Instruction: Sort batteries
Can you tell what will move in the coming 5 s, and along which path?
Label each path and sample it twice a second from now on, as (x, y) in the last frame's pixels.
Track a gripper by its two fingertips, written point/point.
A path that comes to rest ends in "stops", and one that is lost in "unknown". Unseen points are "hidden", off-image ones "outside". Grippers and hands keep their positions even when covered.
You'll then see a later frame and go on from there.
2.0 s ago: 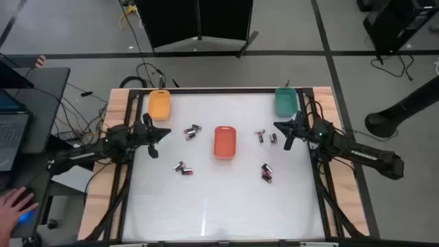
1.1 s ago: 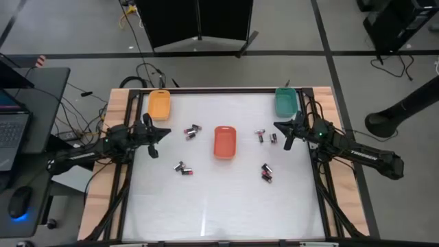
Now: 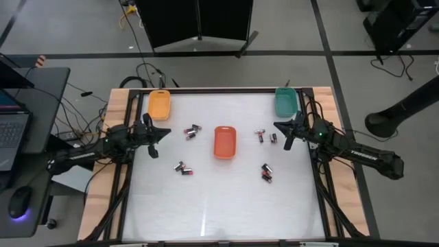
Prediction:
robot's right gripper: (274, 124)/(274, 123) (274, 124)/(274, 123) (274, 124)/(274, 123) (274, 122)/(274, 122) (274, 121)/(275, 120) (280, 112)/(281, 111) (272, 116)/(272, 116) (262, 126)/(263, 125) (255, 133)/(257, 129) (258, 131)/(259, 130) (258, 133)/(258, 133)

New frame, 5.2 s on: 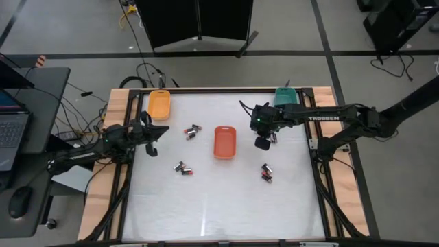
robot's left gripper: (169, 128)/(169, 128) (170, 131)/(170, 131) (173, 134)/(173, 134) (175, 134)/(175, 135) (175, 134)/(175, 135) (175, 135)/(175, 135) (178, 136)/(178, 137) stops

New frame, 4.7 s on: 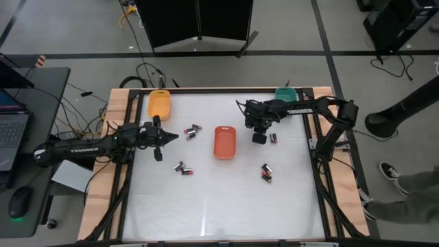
robot's right gripper: (257, 131)/(257, 129) (258, 132)/(259, 129) (260, 131)/(261, 128) (257, 126)/(257, 124) (238, 127)/(239, 124) (225, 139)/(225, 136) (222, 145)/(223, 143) (223, 146)/(224, 143) (218, 147)/(218, 146) (219, 151)/(219, 151) (223, 152)/(223, 152)

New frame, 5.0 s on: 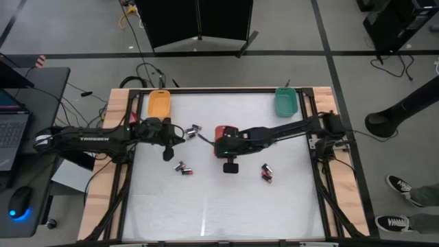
black battery with pink end: (191, 137) (191, 137) (191, 137) (191, 137) (191, 137) (191, 137) hidden (195, 143) (205, 143) (208, 138) (213, 135)
robot's left gripper: (185, 141)/(185, 141) (186, 142)/(186, 142) (188, 139)/(189, 143) (188, 136)/(190, 141) (189, 136)/(191, 141) (190, 139)/(190, 141) (190, 142)/(191, 144) (193, 144)/(193, 146) (203, 144)/(203, 146) (209, 139)/(208, 141) (212, 131)/(212, 134)
robot's right gripper: (223, 152)/(223, 152) (238, 149)/(238, 149) (241, 148)/(241, 148) (242, 148)/(242, 148) (241, 148)/(241, 148) (241, 148)/(241, 148) (241, 151)/(241, 151) (241, 151)/(241, 151) (235, 151)/(235, 151) (230, 143)/(230, 142) (228, 135)/(230, 130)

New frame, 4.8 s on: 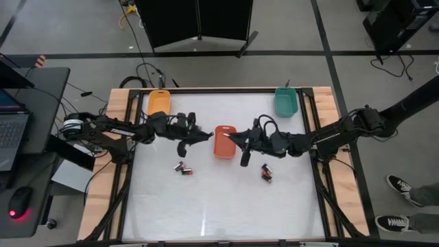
black battery with pink end: (210, 135) (217, 134) (223, 133) (228, 132) (229, 131) (229, 131) (229, 132) (235, 127) (242, 120) hidden hidden
robot's left gripper: (209, 136)/(209, 138) (219, 130)/(218, 132) (228, 132)/(227, 135) (228, 132)/(228, 134) (229, 131)/(228, 133) (229, 130)/(228, 132) (229, 131)/(228, 133) (230, 129)/(228, 136) (225, 122)/(225, 129) (215, 124)/(215, 131) (210, 125)/(211, 131)
robot's right gripper: (228, 136)/(229, 133) (228, 134)/(231, 127) (228, 134)/(230, 127) (228, 132)/(229, 127) (228, 132)/(228, 128) (227, 132)/(229, 127) (228, 132)/(228, 129) (229, 129)/(230, 126) (254, 106)/(256, 104) (273, 100)/(275, 99) (280, 104)/(283, 103)

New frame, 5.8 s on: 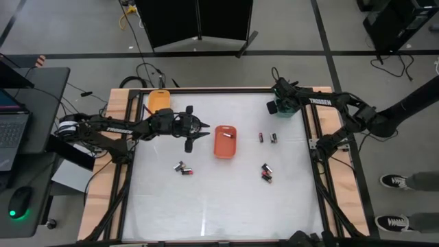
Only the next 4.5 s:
silver battery: (187, 169) (187, 169) (187, 169) (187, 169) (187, 169) (186, 169) (186, 169) (186, 168) (185, 161) (184, 152)
robot's left gripper: (210, 126)/(210, 133) (210, 126)/(210, 133) (205, 131)/(205, 138) (189, 148)/(189, 149) (180, 165)/(180, 168) (183, 173)/(182, 178) (186, 172)/(186, 177) (185, 172)/(185, 177) (186, 171)/(186, 176) (187, 172)/(187, 174)
robot's right gripper: (281, 105)/(284, 104) (283, 101)/(285, 100) (261, 114)/(261, 114) (247, 132)/(248, 131) (244, 134)/(244, 134) stops

